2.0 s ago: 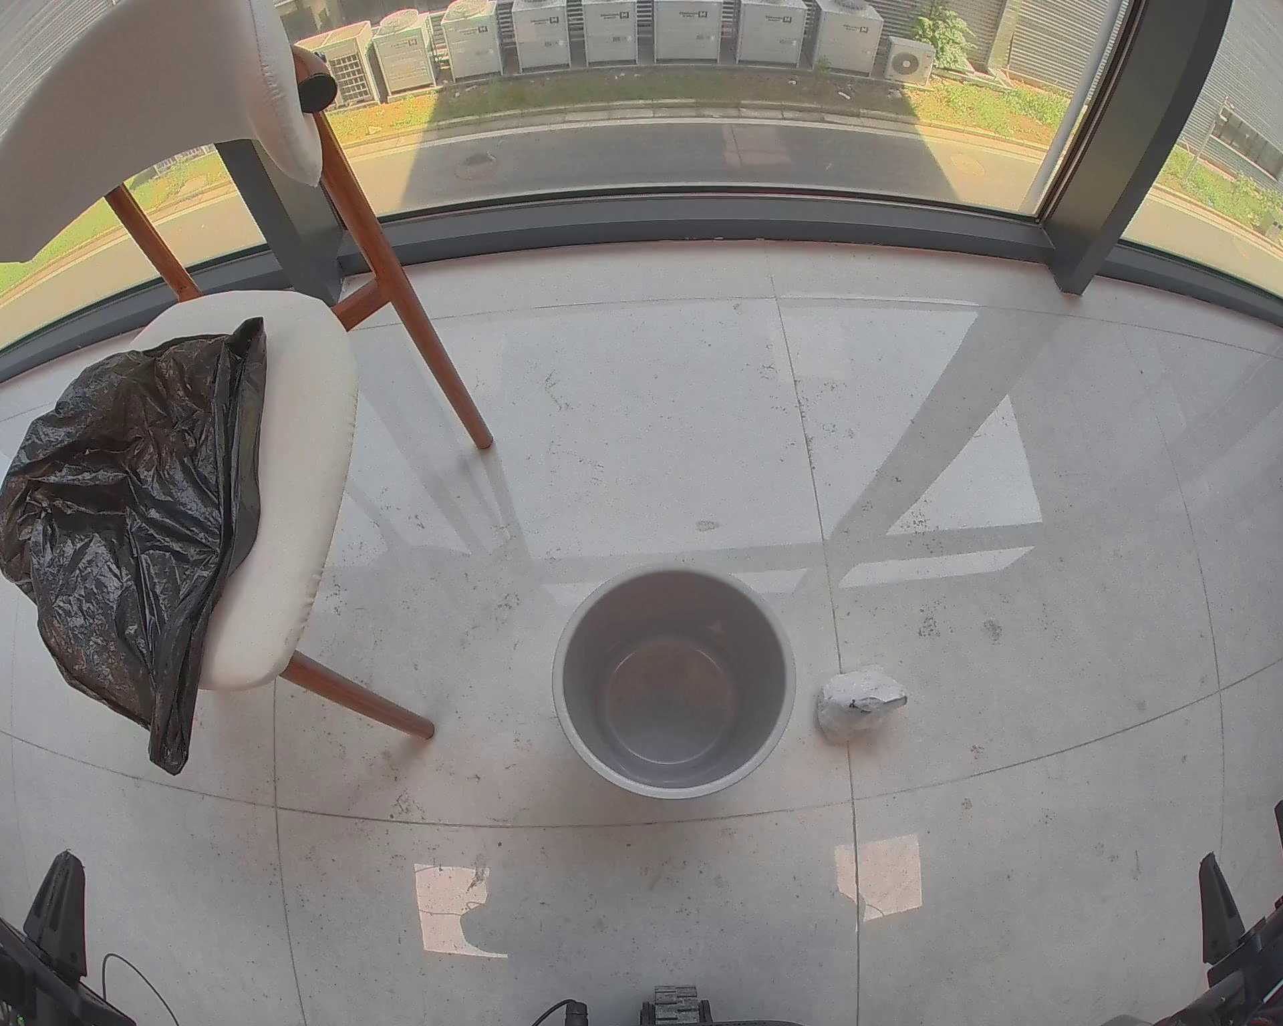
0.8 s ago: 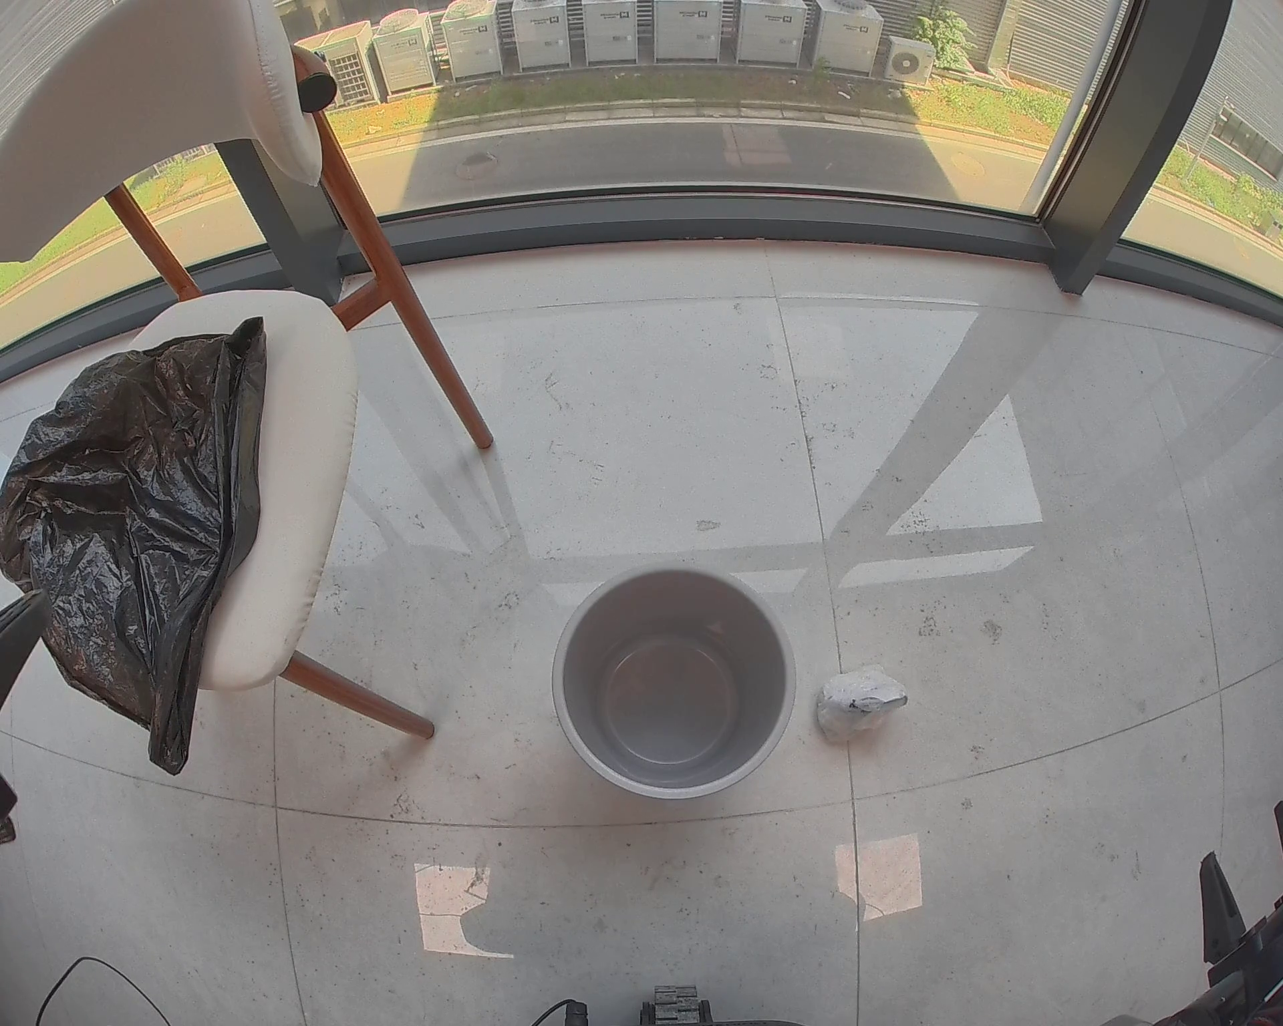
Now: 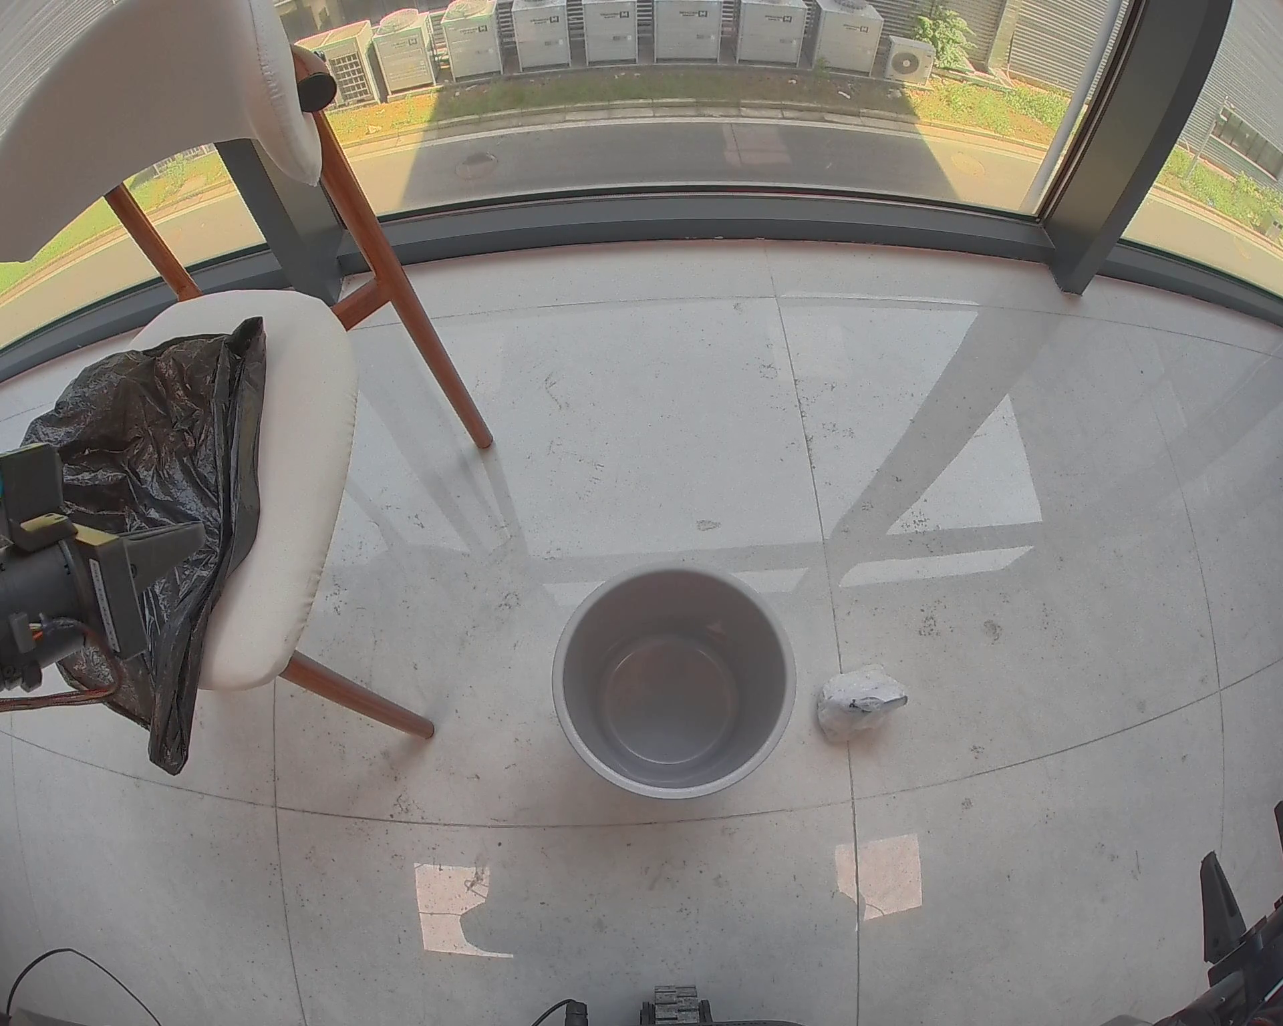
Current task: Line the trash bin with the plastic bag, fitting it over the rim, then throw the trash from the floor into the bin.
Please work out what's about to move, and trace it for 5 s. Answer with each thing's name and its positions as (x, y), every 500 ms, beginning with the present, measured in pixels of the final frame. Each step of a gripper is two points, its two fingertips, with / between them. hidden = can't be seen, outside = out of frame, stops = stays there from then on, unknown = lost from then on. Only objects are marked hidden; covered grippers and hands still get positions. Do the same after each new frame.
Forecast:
black plastic bag: (136, 517) (136, 517) (136, 517) (136, 517) (136, 517) (145, 522) (177, 535) (212, 549) (262, 591) (311, 632) (397, 671)
robot's left gripper: (192, 532)/(197, 533) (227, 474)/(232, 474) (186, 481)/(281, 488) (200, 494)/(293, 499) (217, 504)/(308, 510) (262, 518)/(270, 518) (274, 516)/(279, 516) (313, 540)/(316, 537) (324, 554)/(325, 549) (365, 630)/(364, 624) (467, 754)/(465, 750)

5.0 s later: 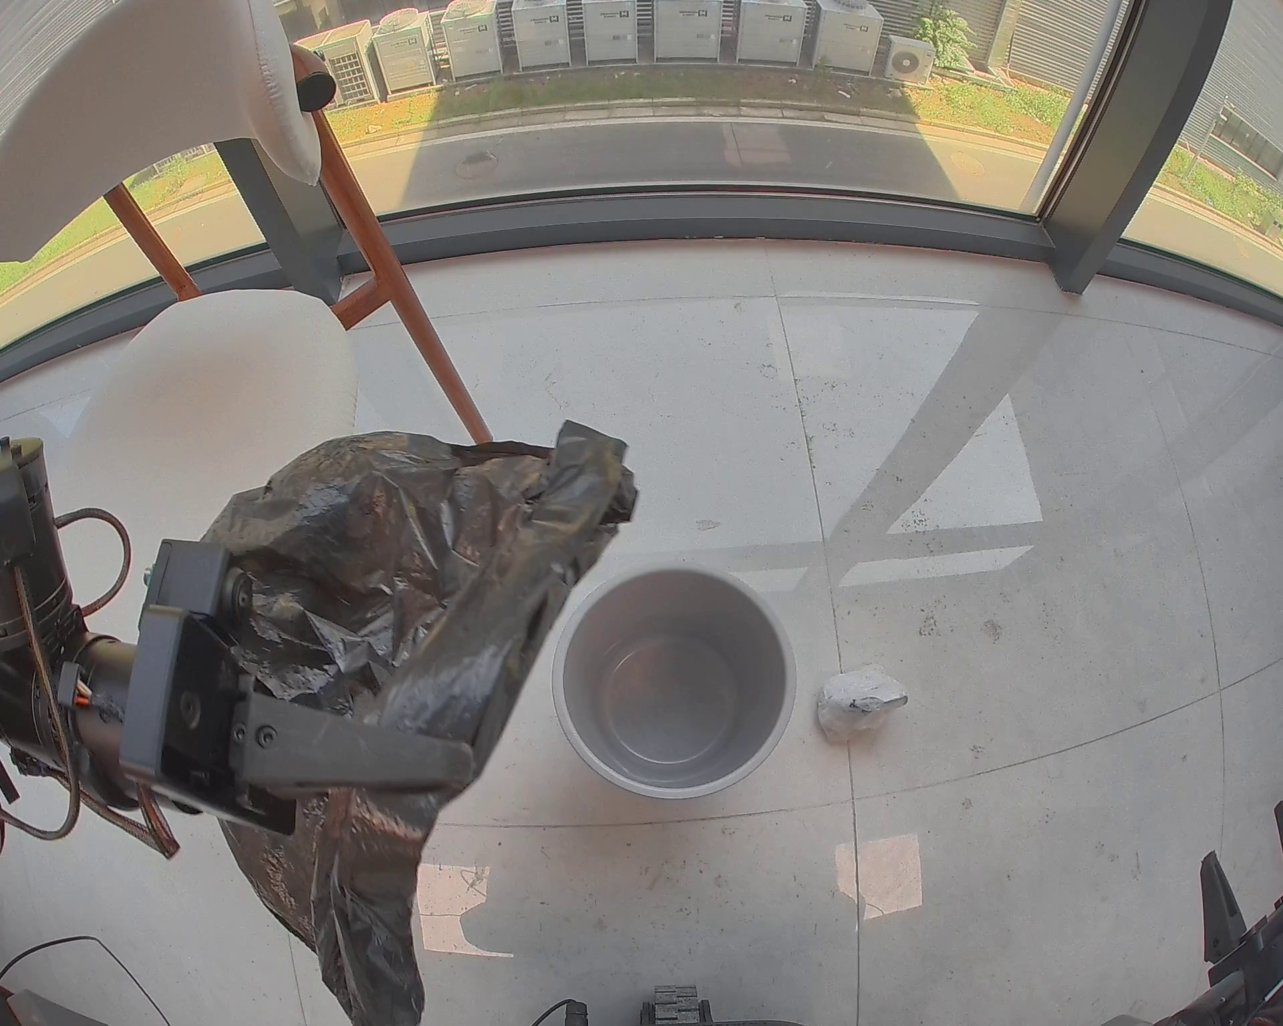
black plastic bag: (397, 671) (551, 749) (678, 774) (743, 709) (696, 634) (651, 589) (634, 620) (617, 651) (613, 657) (618, 661) (601, 685)
robot's left gripper: (467, 754)/(465, 750) (563, 914)/(561, 915) (672, 899)/(673, 900) (739, 743)/(741, 739) (635, 602)/(636, 598) (616, 600)/(617, 597) (585, 665)/(587, 662) (603, 677)/(606, 675) (615, 675)/(619, 673) (626, 694)/(631, 693) (616, 724)/(621, 724)
robot's right gripper: (1209, 858)/(1277, 812) (1210, 858)/(1277, 812) (1210, 858)/(1277, 812) (1210, 858)/(1277, 812) (1210, 858)/(1277, 812) (1209, 858)/(1277, 812) (1216, 852)/(1282, 807) outside (1088, 509)/(1128, 546) (866, 514)/(868, 515) (732, 540)/(735, 542)

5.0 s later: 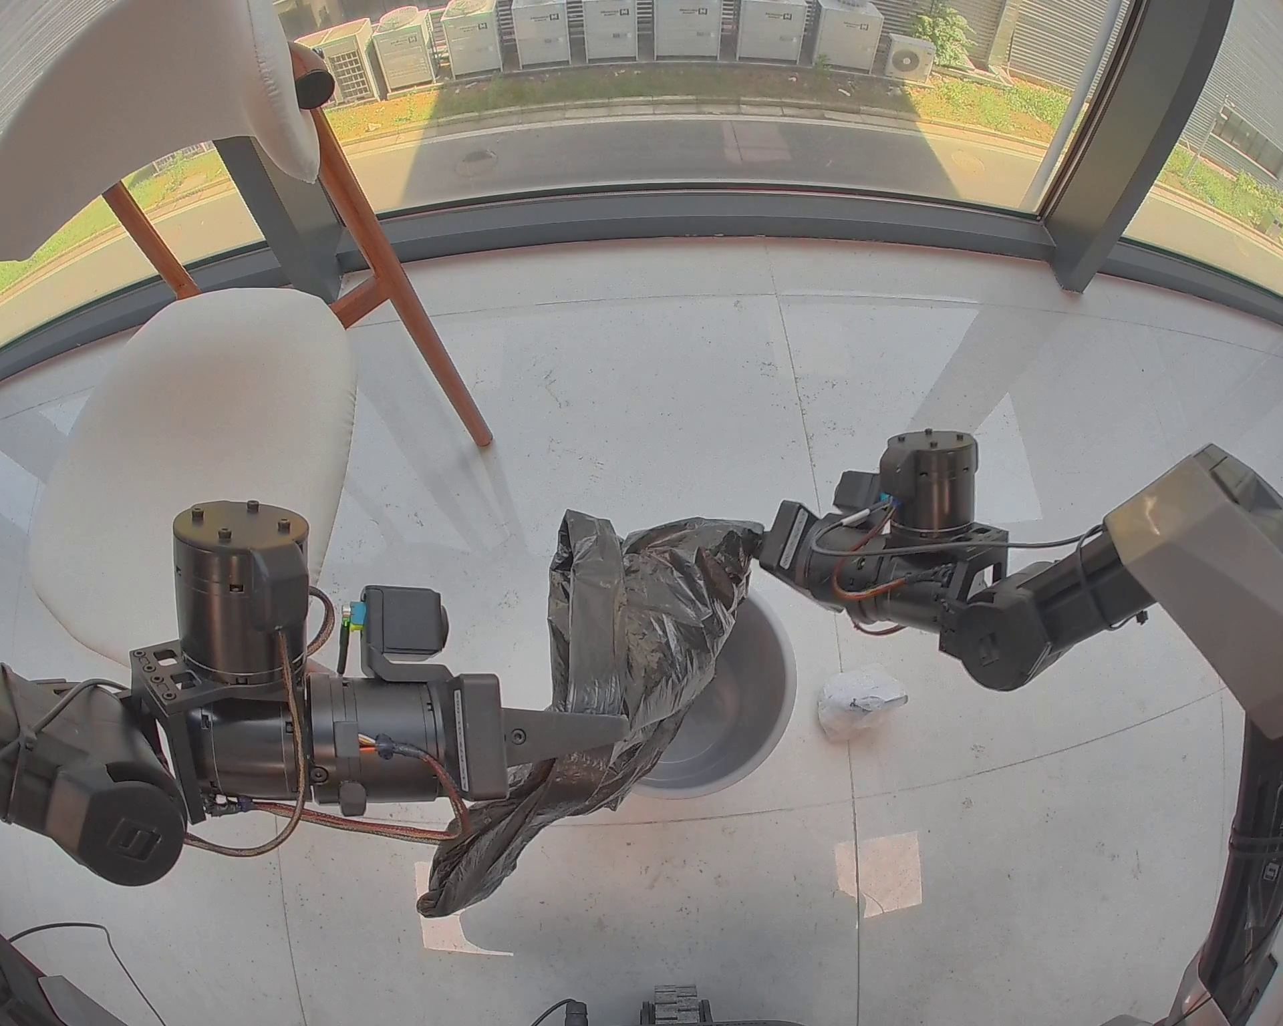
black plastic bag: (601, 685) (605, 695) (625, 645) (611, 645) (606, 637) (621, 636) (639, 637) (639, 641) (644, 637) (648, 641) (660, 655)
robot's left gripper: (616, 724)/(621, 724) (633, 675)/(638, 674) (661, 609)/(666, 608) (644, 648)/(650, 649) (625, 666)/(631, 668) (600, 686)/(604, 692) (581, 718)/(583, 725) (565, 726)/(567, 734) (590, 701)/(592, 708) (601, 707)/(603, 714) (601, 690)/(603, 697)
robot's right gripper: (732, 540)/(735, 542) (710, 635)/(713, 637) (769, 630)/(772, 632) (848, 561)/(851, 564) (868, 537)/(871, 540) (863, 525)/(866, 527) (825, 546)/(868, 569) (705, 567)/(798, 596) (669, 572)/(771, 598) (652, 600)/(756, 613) (713, 634)/(814, 645)

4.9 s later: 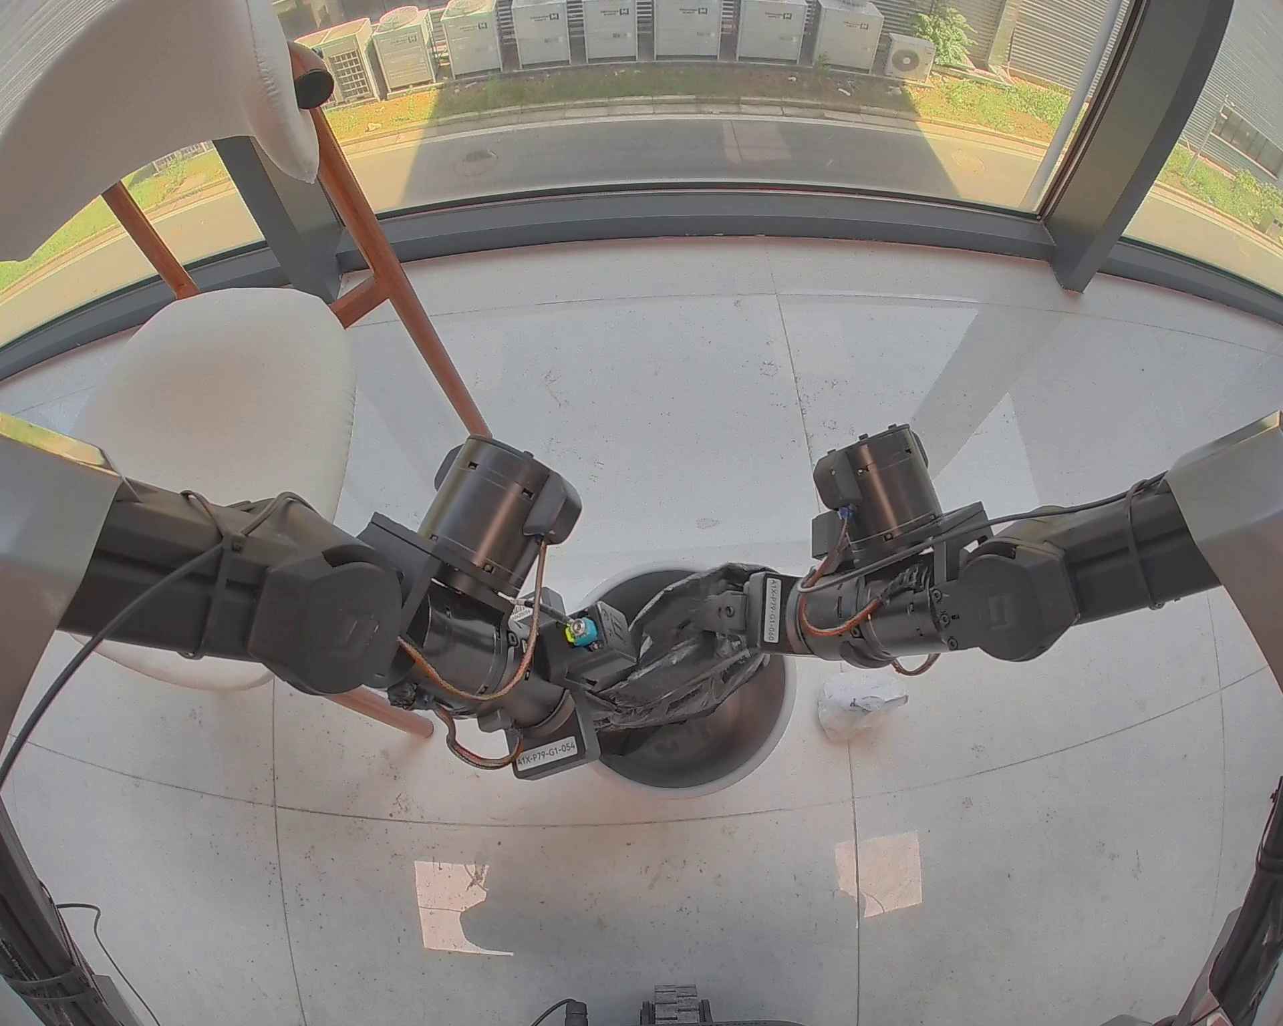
black plastic bag: (658, 655) (668, 655) (672, 649) (668, 651) (669, 654) (668, 651) (670, 657) (680, 687) (690, 706) (687, 703) (680, 699)
robot's left gripper: (600, 700)/(602, 707) (605, 684)/(607, 691) (605, 685)/(607, 692) (610, 670)/(613, 677) (610, 673)/(612, 680) (600, 678)/(603, 685) (586, 666)/(589, 672) (610, 704)/(614, 711) (616, 706)/(681, 796) (620, 702)/(692, 798) (645, 701)/(714, 787)
robot's right gripper: (699, 622)/(798, 635) (734, 621)/(837, 631) (771, 591)/(868, 607) (751, 629)/(852, 638) (742, 592)/(838, 606) (780, 611)/(785, 612) (743, 581)/(748, 581) (761, 646)/(765, 646) (793, 667)/(798, 667) (801, 659)/(804, 659) (790, 625)/(794, 625)

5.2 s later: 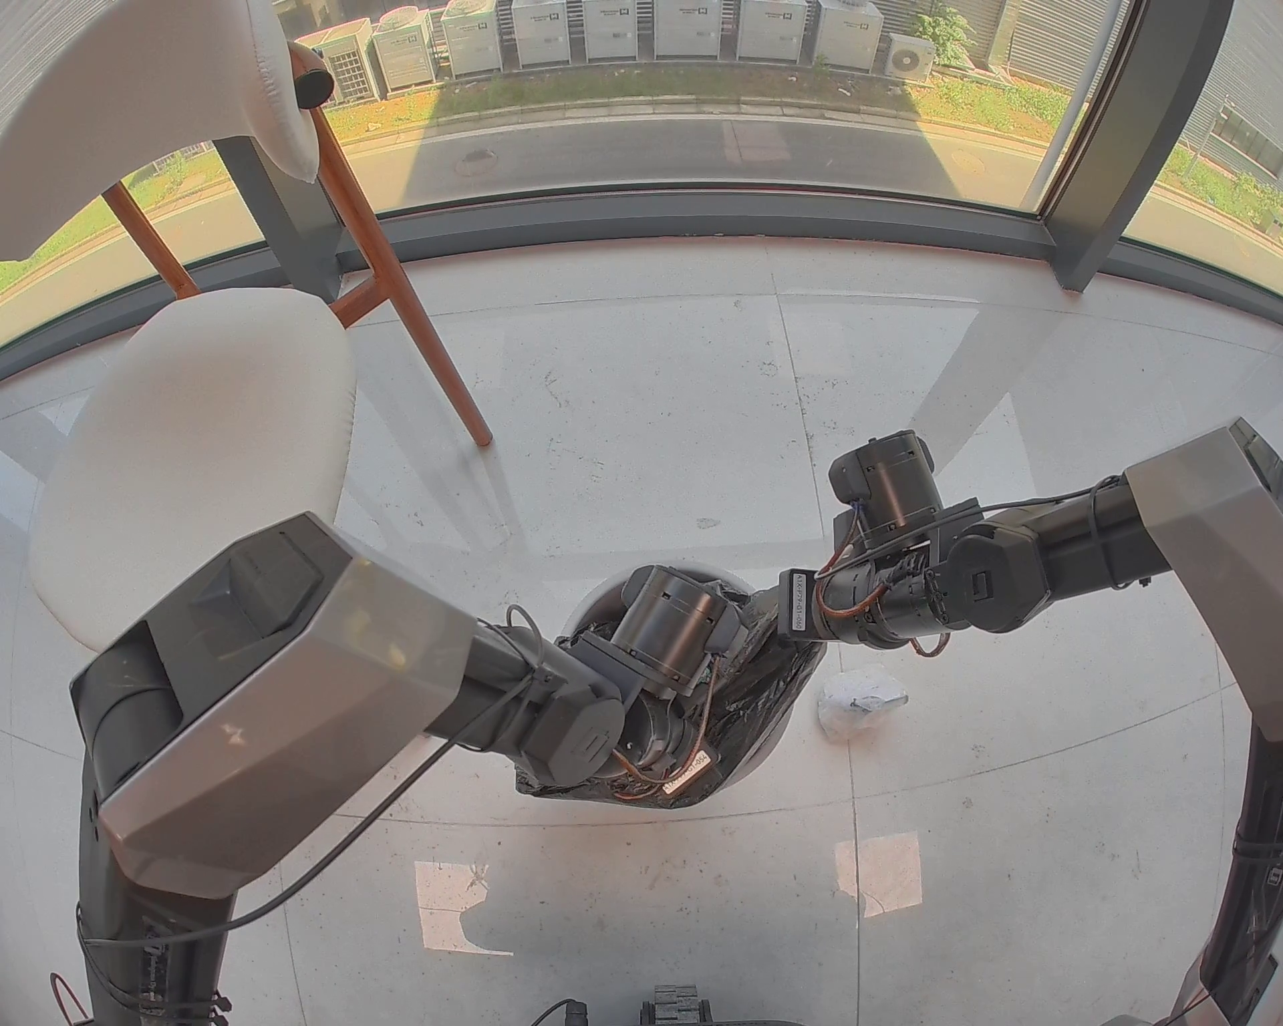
black plastic bag: (678, 697) (676, 697) (683, 673) (690, 648) (684, 640) (684, 639) (682, 645) (674, 643) (674, 643) (672, 646) (668, 661)
robot's left gripper: (631, 683)/(701, 764) (639, 706)/(650, 717) (640, 632)/(644, 635) (651, 512)/(655, 515) (637, 516)/(641, 519) (642, 526)/(646, 529) (631, 555)/(635, 557) (610, 552)/(614, 554) (608, 553)/(612, 555) (606, 551)/(610, 554) (585, 575)/(589, 578)
robot's right gripper: (789, 619)/(794, 619) (789, 619)/(793, 619) (818, 606)/(822, 607) (829, 570)/(832, 570) (837, 573)/(850, 575) (806, 581)/(883, 588) (823, 650)/(897, 650) (787, 648)/(862, 646) (763, 612)/(836, 613) (780, 622)/(783, 623) (781, 656)/(784, 656)

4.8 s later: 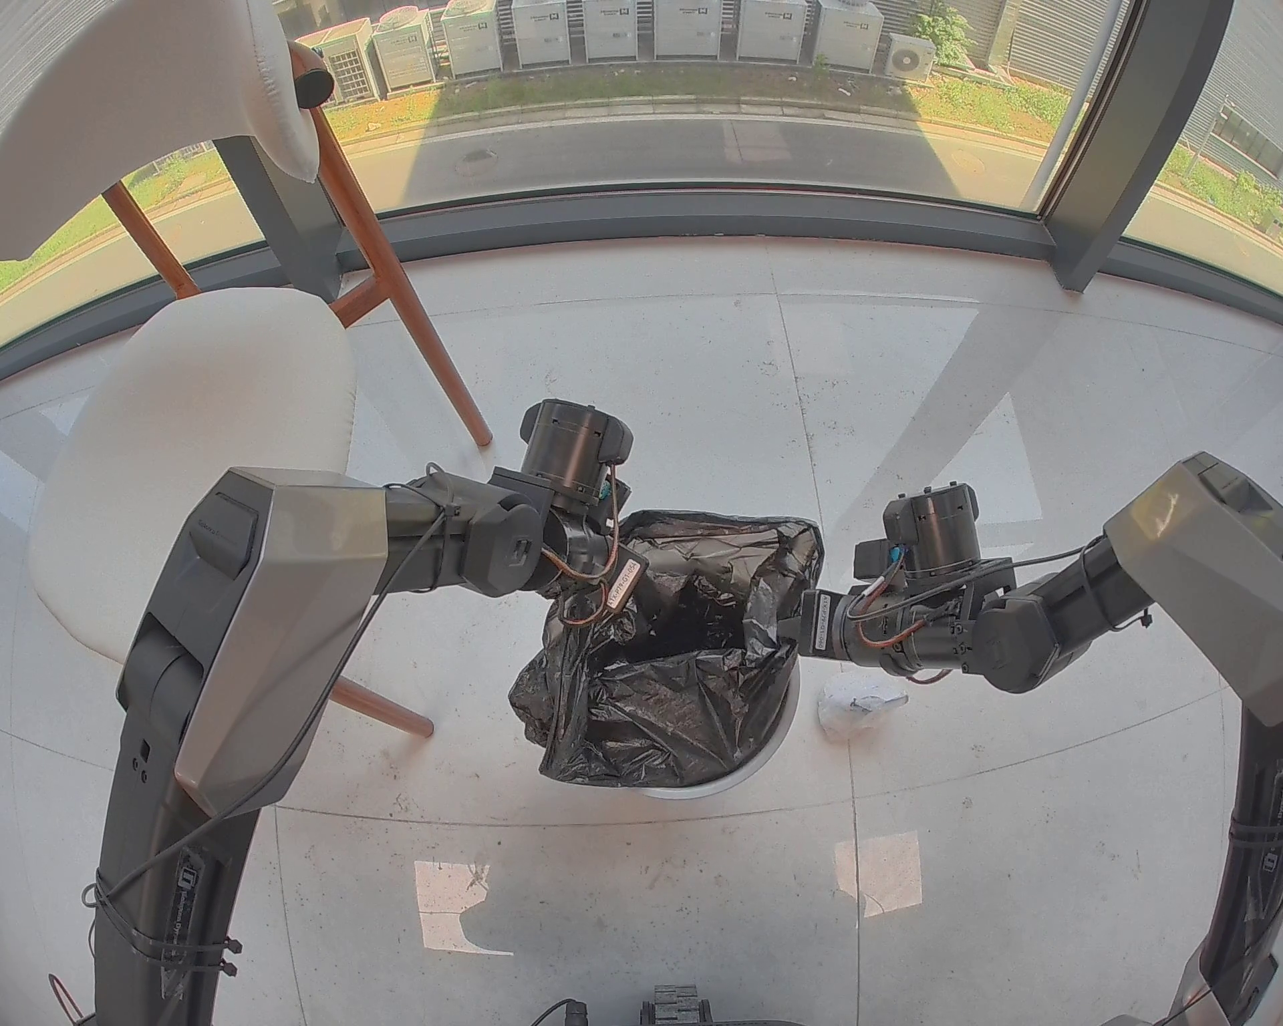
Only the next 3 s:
black plastic bag: (672, 647) (663, 682) (668, 711) (686, 706) (695, 687) stops
robot's left gripper: (597, 556)/(600, 558) (574, 600)/(577, 603) (556, 641)/(559, 644) (590, 617)/(593, 620) (585, 627)/(588, 629) (588, 654)/(591, 657) (606, 690)/(610, 692)
robot's right gripper: (781, 632)/(784, 632) (772, 647)/(775, 648) (785, 699)/(789, 700) (831, 679)/(835, 679) (825, 616)/(828, 616) (812, 613)/(875, 617) (808, 610)/(882, 615)

